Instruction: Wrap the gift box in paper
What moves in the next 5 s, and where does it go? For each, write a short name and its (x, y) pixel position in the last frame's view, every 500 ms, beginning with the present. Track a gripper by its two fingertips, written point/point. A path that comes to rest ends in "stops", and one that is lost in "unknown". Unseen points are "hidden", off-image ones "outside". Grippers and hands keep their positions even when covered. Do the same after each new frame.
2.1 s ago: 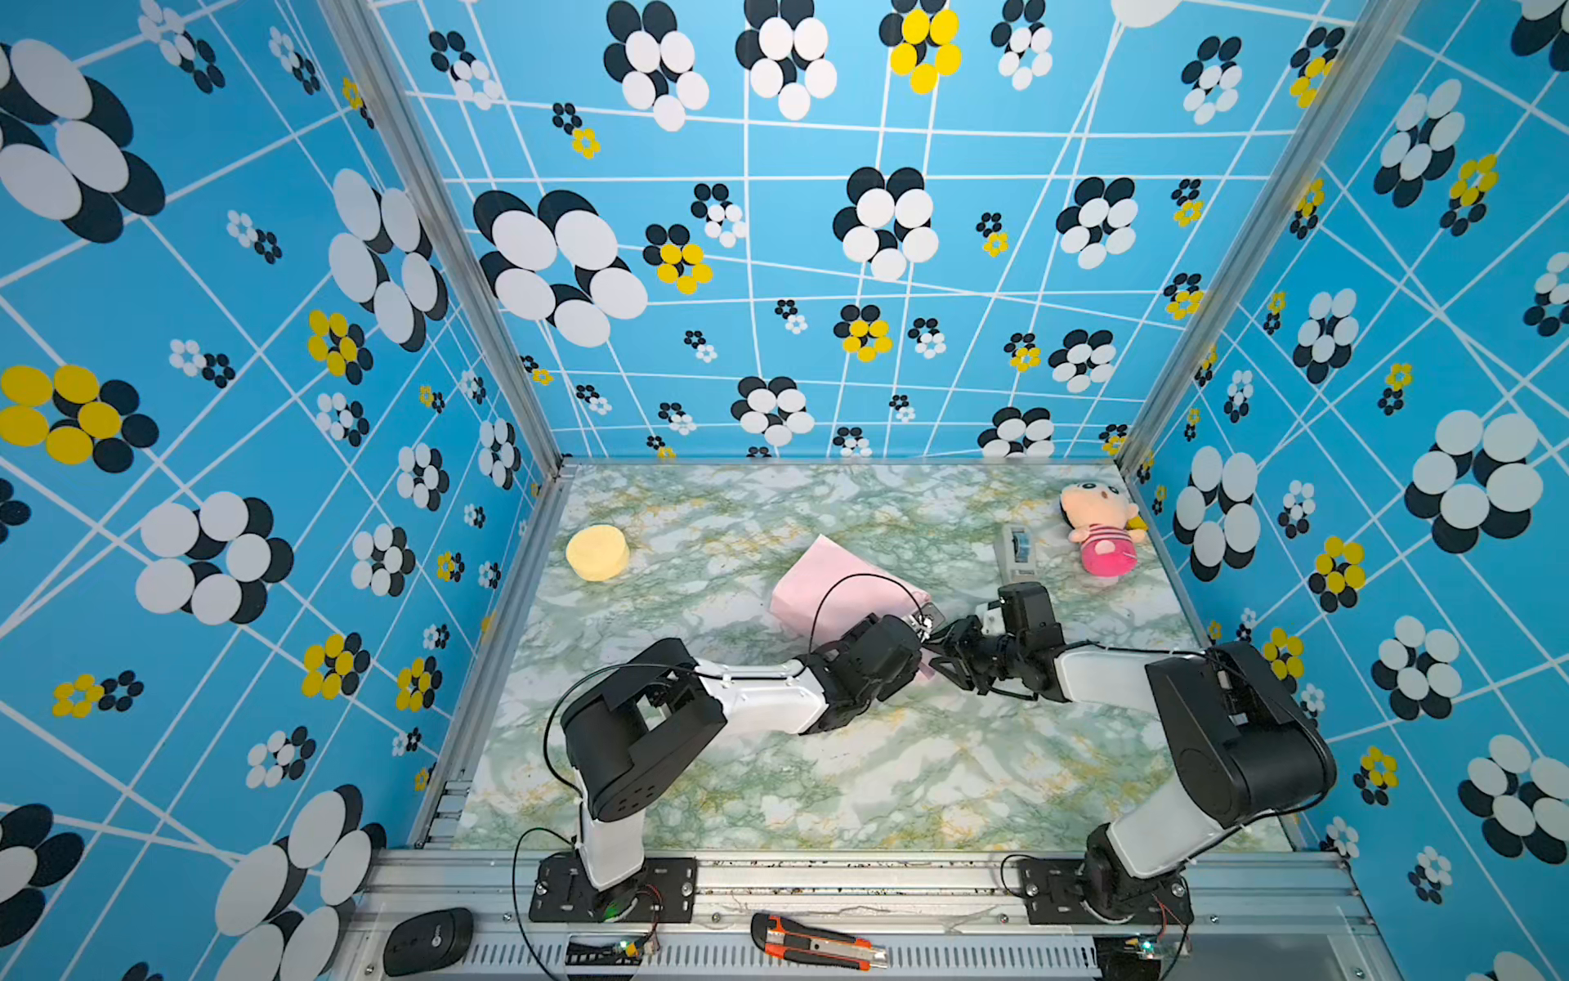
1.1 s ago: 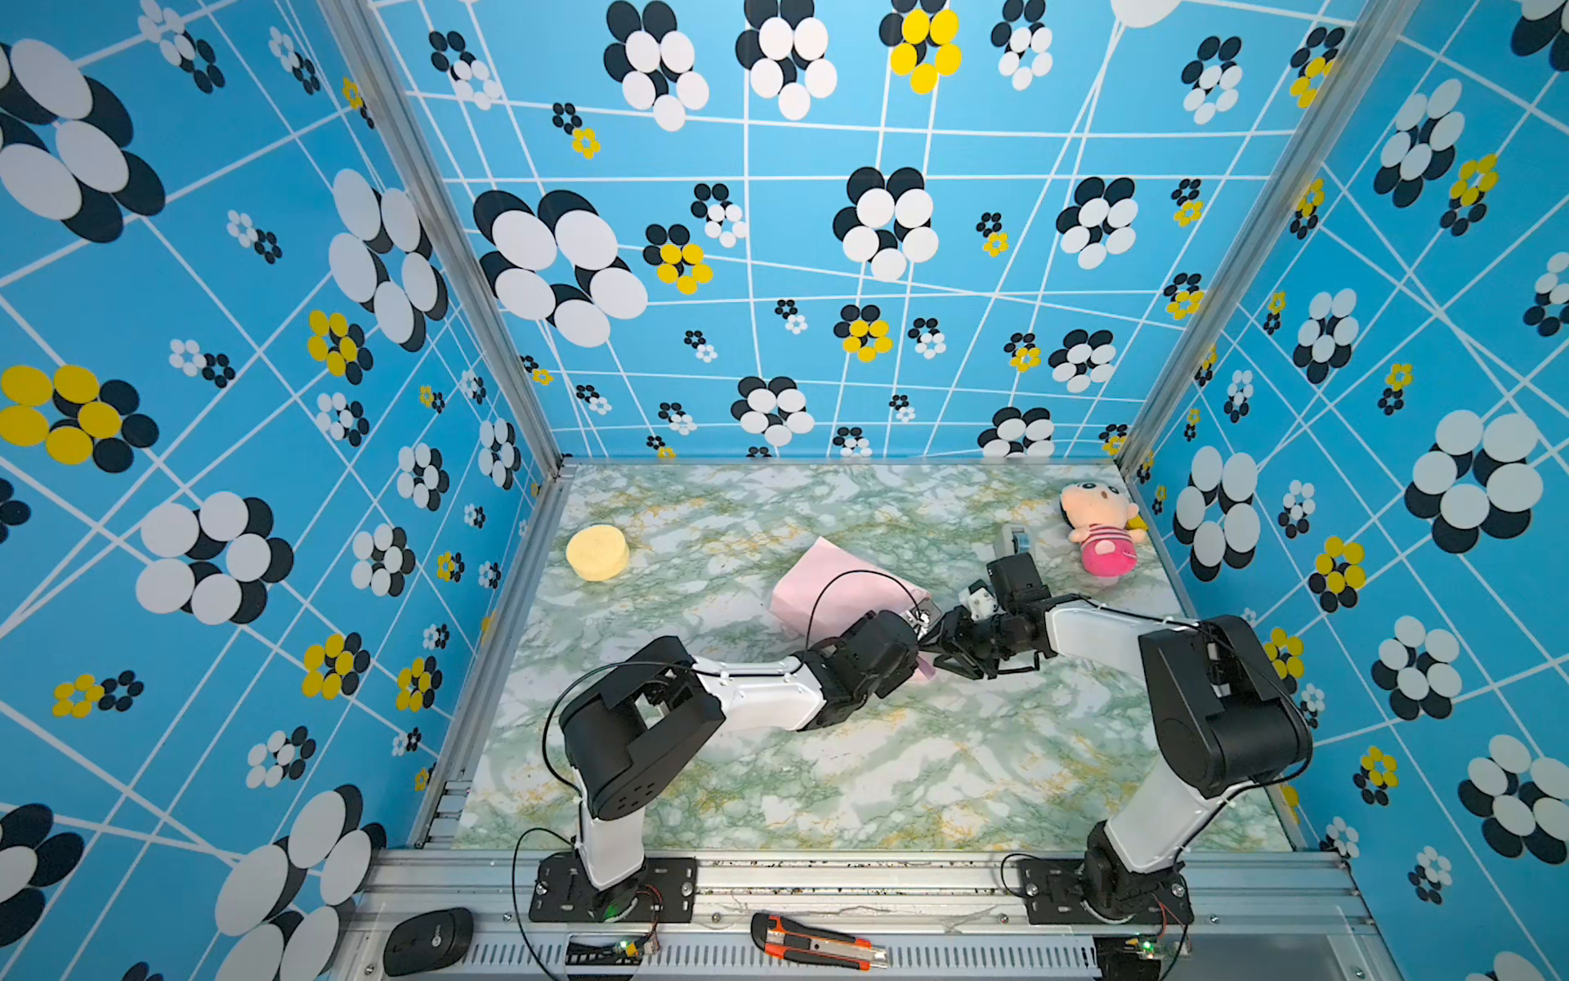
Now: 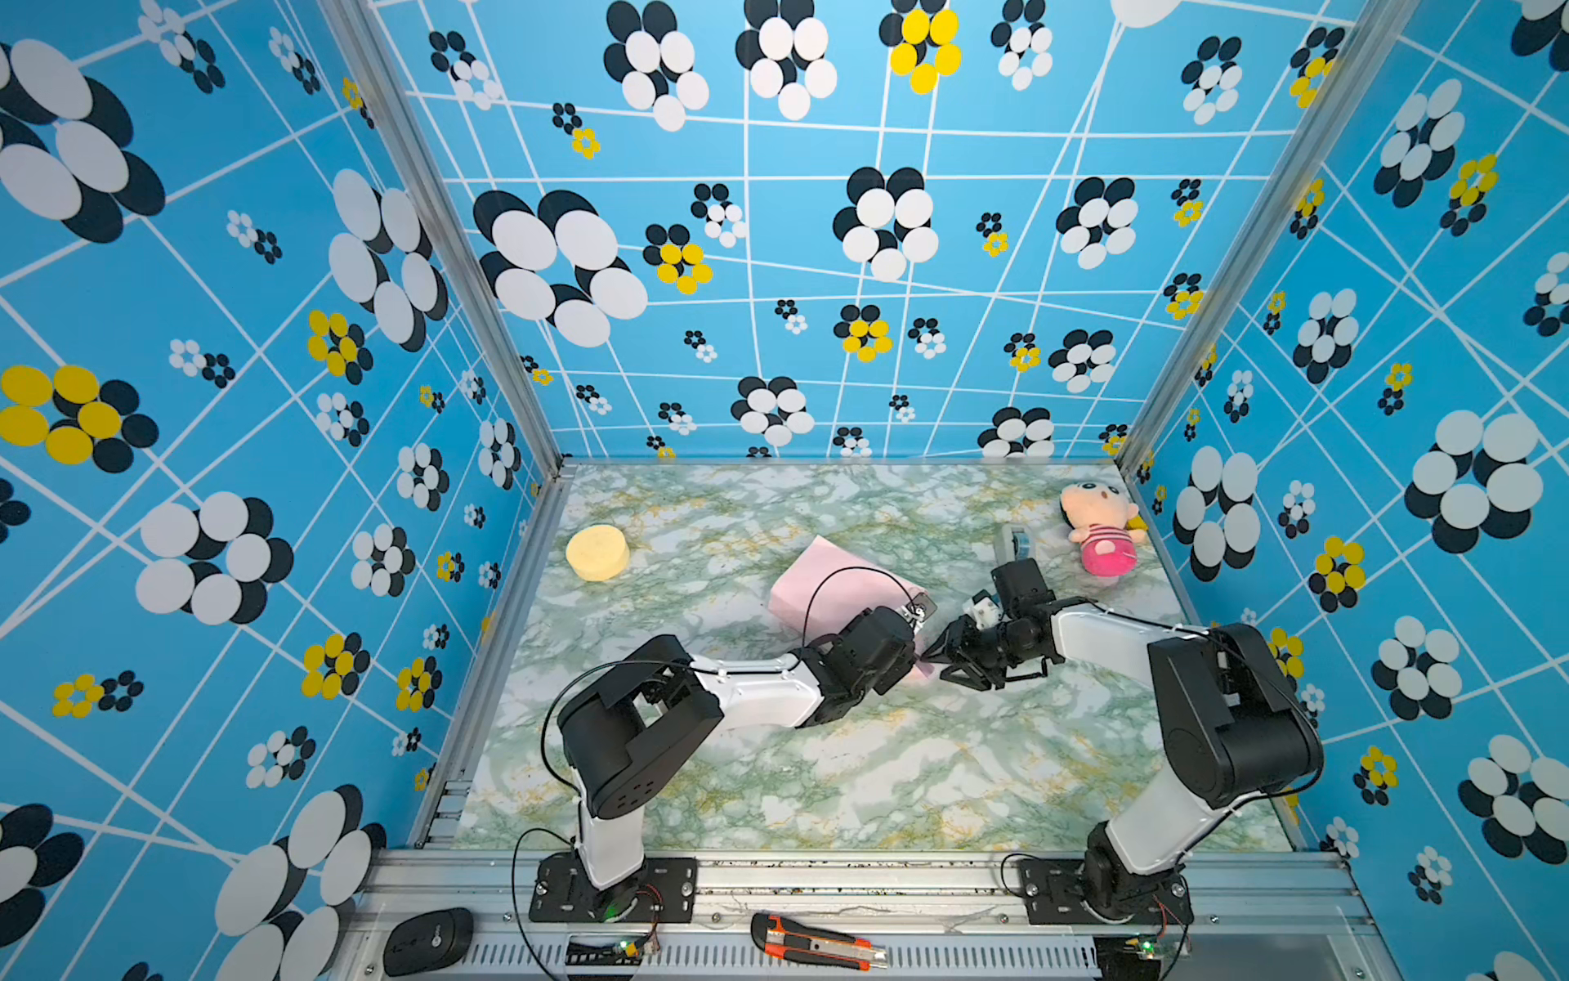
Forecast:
robot's left gripper: (879, 620)/(903, 646) (879, 620)/(903, 646) (878, 619)/(903, 645) (878, 619)/(903, 646) (859, 584)/(896, 619) (819, 581)/(847, 594) (836, 597)/(858, 610) (836, 595)/(857, 608) (841, 595)/(866, 613) (892, 588)/(920, 644) (896, 615)/(915, 669)
robot's right gripper: (922, 659)/(940, 675) (903, 652)/(916, 672) (909, 624)/(920, 643) stops

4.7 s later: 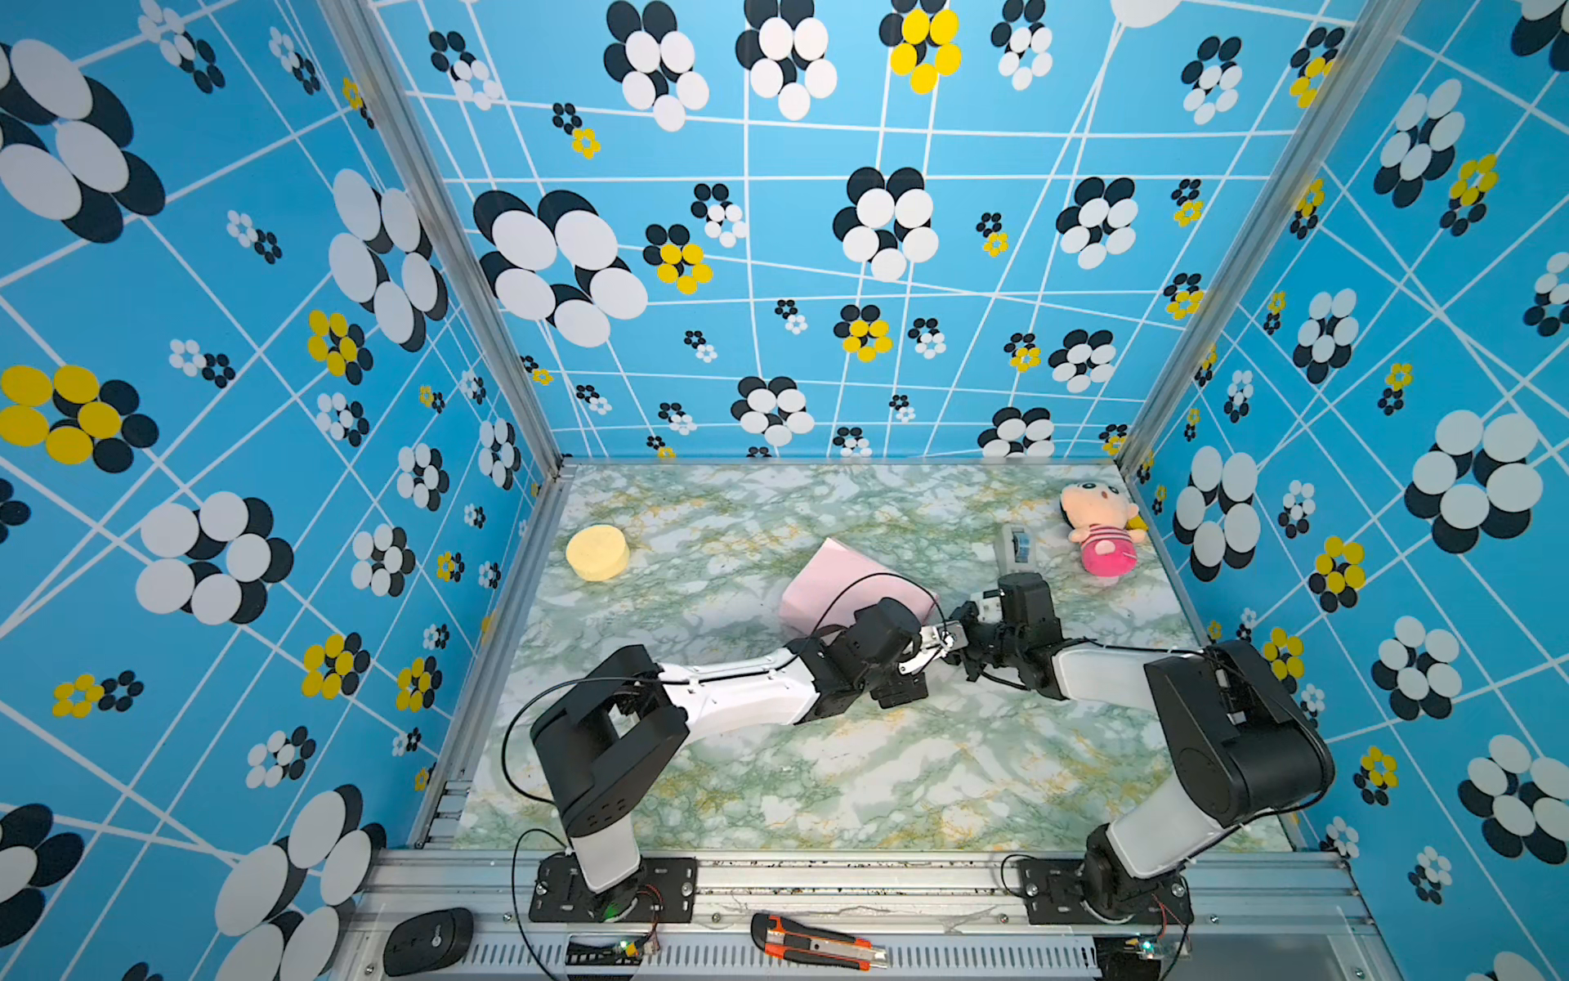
robot's left gripper: (900, 612)/(921, 671) (891, 616)/(910, 667) (885, 619)/(905, 654) (874, 619)/(897, 647) (874, 619)/(899, 646) (873, 619)/(898, 646) (855, 623)/(880, 650) (852, 623)/(880, 649) (852, 623)/(880, 648) (852, 622)/(883, 654) (841, 608)/(880, 658)
robot's right gripper: (916, 634)/(916, 635) (916, 634)/(916, 635) (915, 632)/(915, 633) (925, 621)/(929, 637) (919, 551)/(932, 568) (905, 591)/(918, 602) (905, 617)/(911, 623) (923, 632)/(933, 641) (890, 660)/(890, 660) (885, 649)/(885, 649) (883, 645)/(883, 646)

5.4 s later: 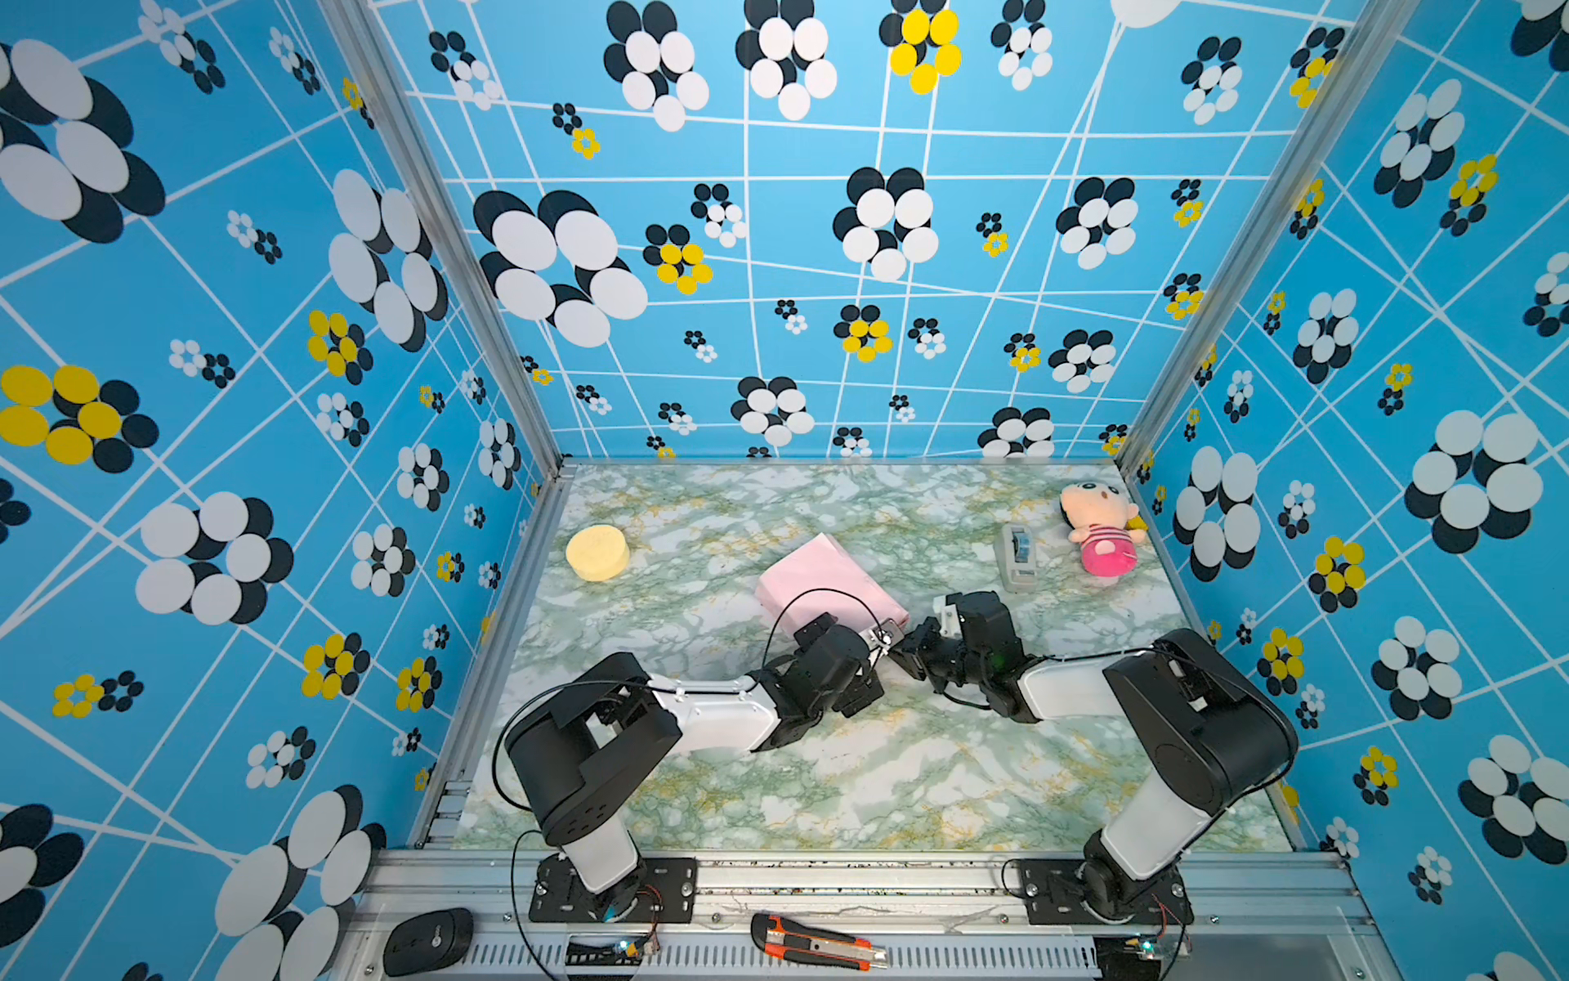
robot's right gripper: (882, 646)/(882, 646) (882, 644)/(882, 644) (906, 622)/(911, 629) (1034, 563)/(1044, 572) (1027, 555)/(1040, 562) (1023, 561)/(1034, 568) (1018, 554)/(1025, 561) stops

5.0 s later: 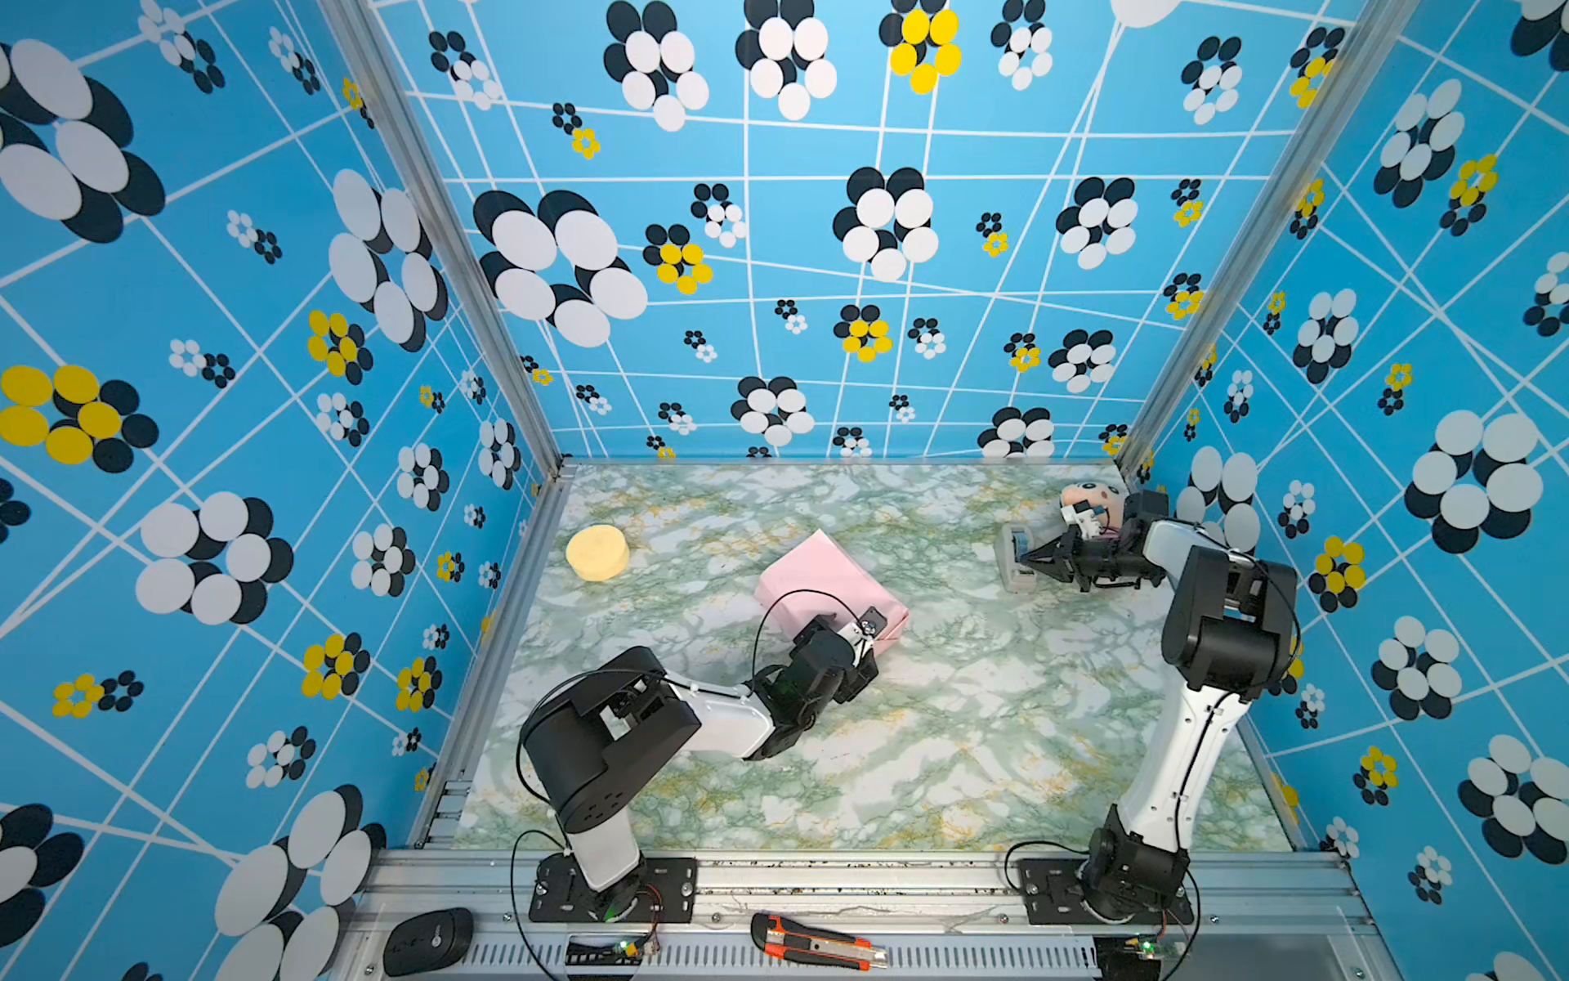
robot's right gripper: (1021, 559)/(1022, 559) (1026, 558)/(1026, 559) (1027, 585)/(1028, 585) (1027, 604)/(1027, 604) (1026, 608)/(1026, 608) (1029, 613)/(1029, 614) (1030, 636)/(1030, 636) (1036, 567)/(1048, 577) (1030, 565)/(1041, 576) (1023, 588)/(1037, 600) (1015, 584)/(1028, 595)

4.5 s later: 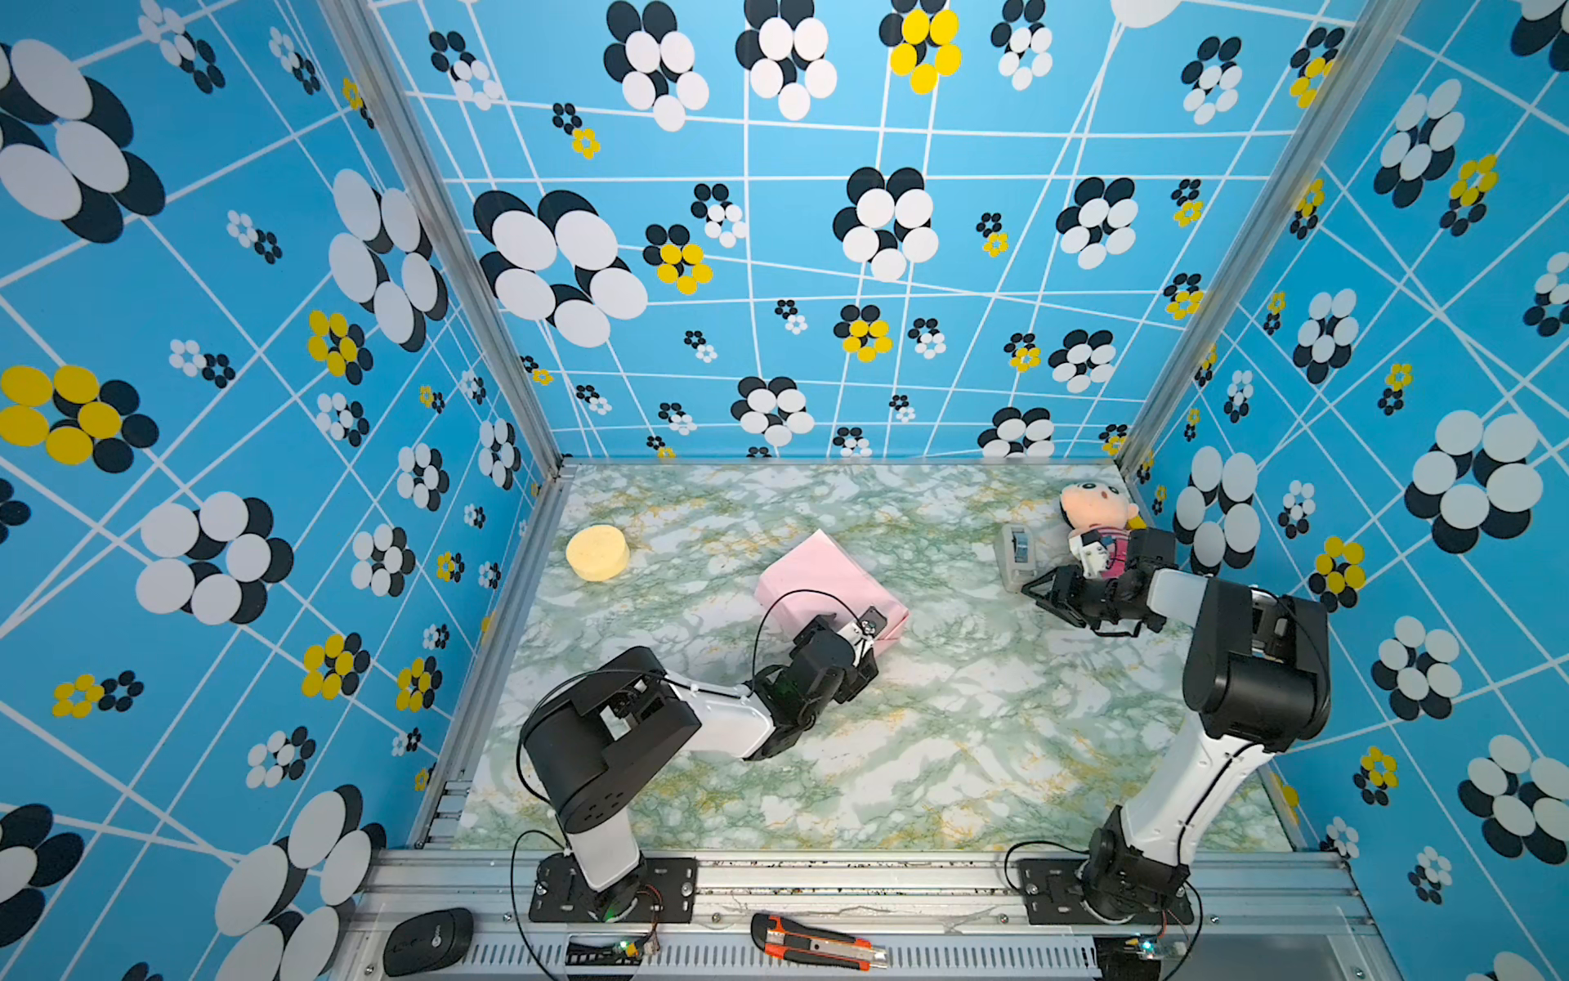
robot's right gripper: (1023, 589)/(1037, 600) (1015, 584)/(1029, 595) (1014, 586)/(1023, 593) (1016, 588)/(1021, 592) (1019, 591)/(1020, 591) (1023, 590)/(1024, 590) (1025, 611)/(1025, 611) (1026, 629)/(1029, 633) (1026, 590)/(1040, 602) (1010, 583)/(1023, 594) (1010, 588)/(1017, 596)

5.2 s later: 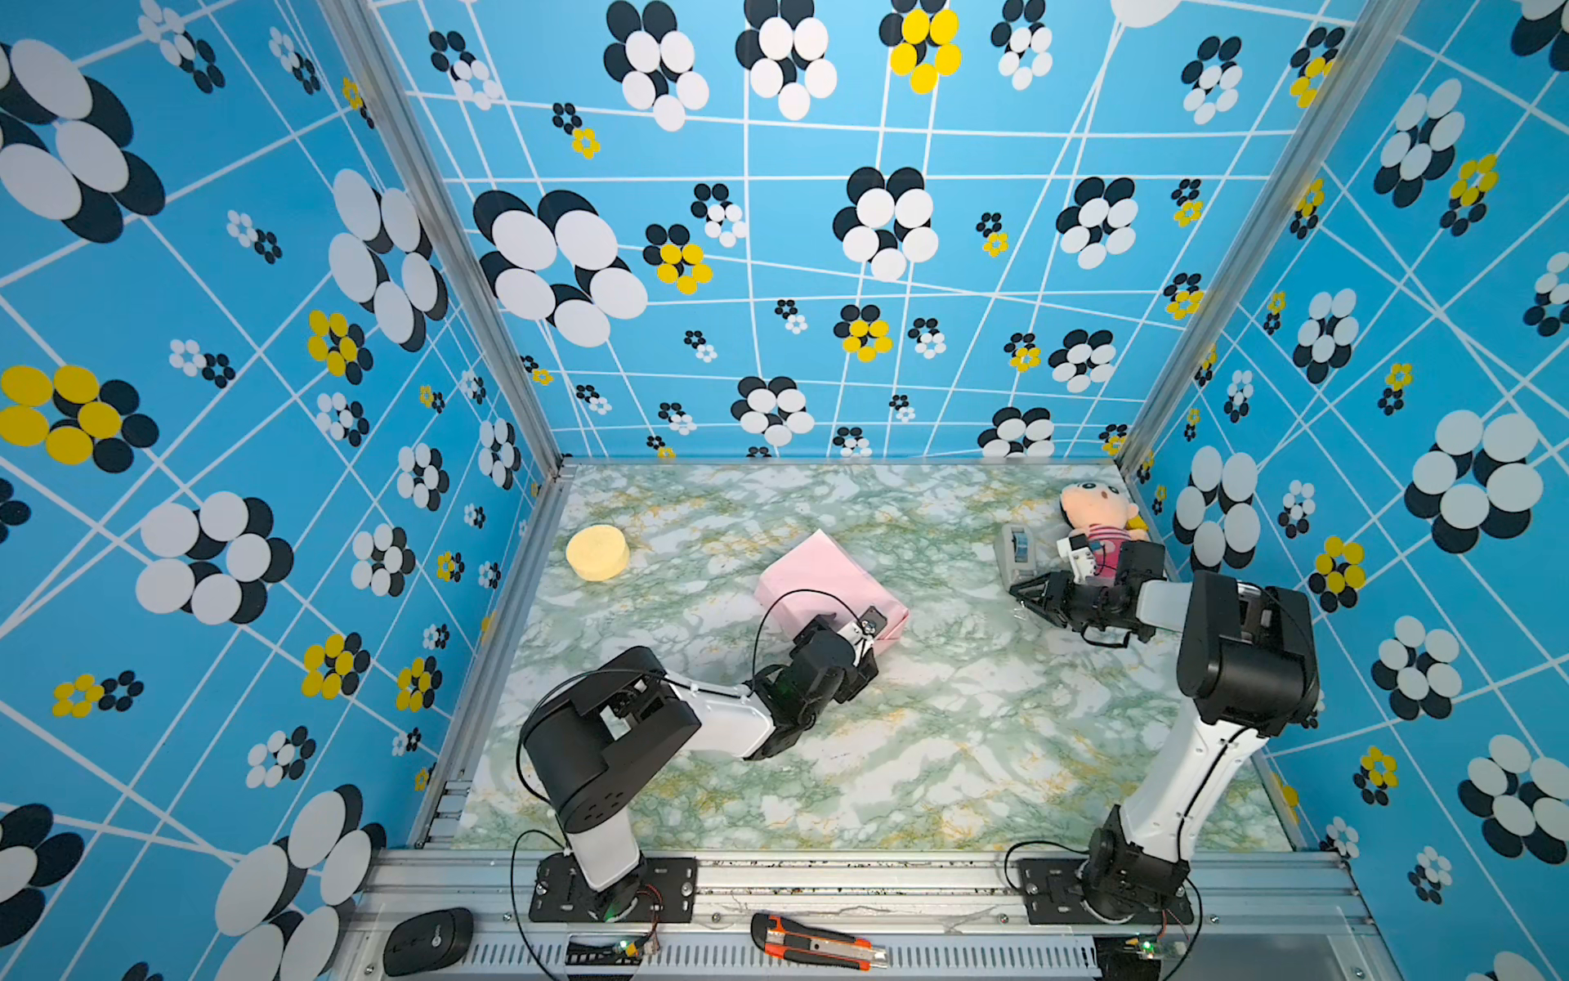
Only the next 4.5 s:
robot's right gripper: (1011, 590)/(1017, 597) (1016, 594)/(1017, 595) (1021, 596)/(1021, 597) (1018, 617)/(1019, 617) (1023, 621)/(1023, 621) (1016, 637)/(1016, 638) (950, 612)/(951, 612) (897, 657)/(897, 657) (885, 655)/(885, 656) (881, 658)/(881, 659)

